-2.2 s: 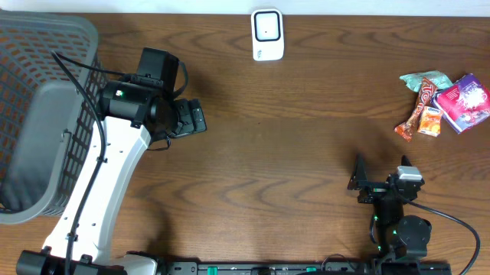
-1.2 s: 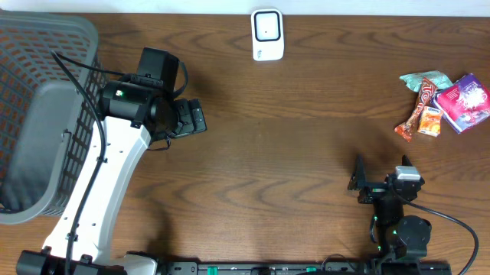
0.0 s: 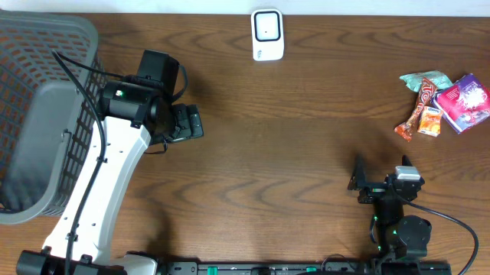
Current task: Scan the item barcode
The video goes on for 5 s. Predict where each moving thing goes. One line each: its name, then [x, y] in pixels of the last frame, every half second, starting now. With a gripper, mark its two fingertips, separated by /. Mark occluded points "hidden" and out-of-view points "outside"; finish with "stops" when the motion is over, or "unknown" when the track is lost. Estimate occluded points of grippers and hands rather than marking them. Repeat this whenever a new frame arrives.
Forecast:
robot's left gripper: [152, 135]/[193, 129] [152, 155]/[191, 149] [132, 178]/[168, 166] [144, 164]/[181, 161] [148, 162]/[185, 164] [147, 153]/[185, 159] [144, 149]/[184, 156] [146, 153]/[185, 160] [146, 153]/[185, 160] [146, 153]/[185, 160] [135, 154]/[176, 158]

